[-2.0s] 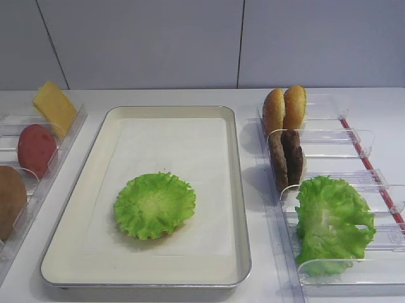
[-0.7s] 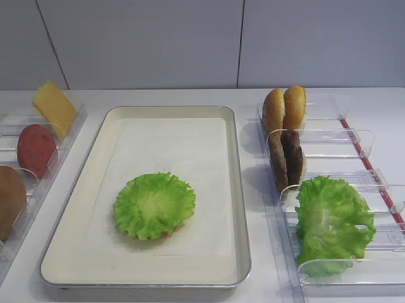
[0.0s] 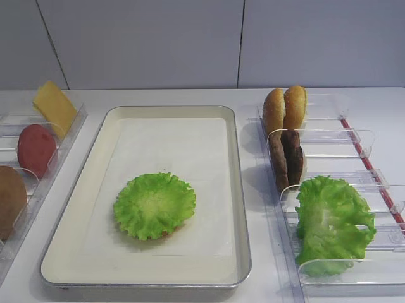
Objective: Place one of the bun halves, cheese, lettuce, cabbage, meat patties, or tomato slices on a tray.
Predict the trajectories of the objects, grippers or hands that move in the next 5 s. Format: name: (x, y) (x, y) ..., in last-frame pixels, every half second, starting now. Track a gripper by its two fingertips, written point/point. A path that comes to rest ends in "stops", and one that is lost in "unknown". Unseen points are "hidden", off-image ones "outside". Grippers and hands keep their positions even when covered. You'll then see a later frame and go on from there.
red tomato slice: (39, 151) (39, 151) (39, 151) (39, 151) (39, 151) (39, 151) (39, 153) (42, 151) (40, 150) (41, 150) (40, 136)
robot's left gripper: outside outside (5, 133)/(29, 131) (15, 144)/(38, 142) (20, 147)/(43, 145) (23, 147)/(40, 146) (24, 150)/(41, 149) (29, 148)/(46, 147) (31, 131)/(49, 131) (41, 141)/(57, 141) (37, 134)/(40, 135)

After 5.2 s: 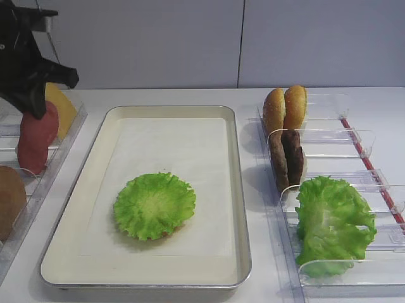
red tomato slice: (40, 126) (84, 99) (133, 168) (153, 182) (154, 188) (155, 189) (156, 188) (156, 193) (154, 197) (152, 198) (151, 200)
robot's left gripper: (38, 114)/(41, 114) (78, 82)/(81, 81) (126, 159)/(128, 157) (144, 171)/(145, 170) (145, 179)/(146, 177) (145, 181)/(146, 180) (147, 179)/(149, 177) (147, 186)/(149, 185) (143, 190)/(145, 188) (131, 188)/(147, 174) (102, 165)/(124, 155)

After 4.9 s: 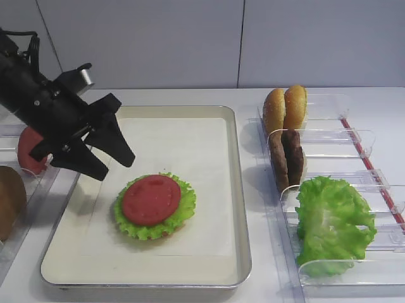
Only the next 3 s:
robot's left gripper: (111, 176)/(131, 164) (47, 133)/(75, 131) outside outside stops

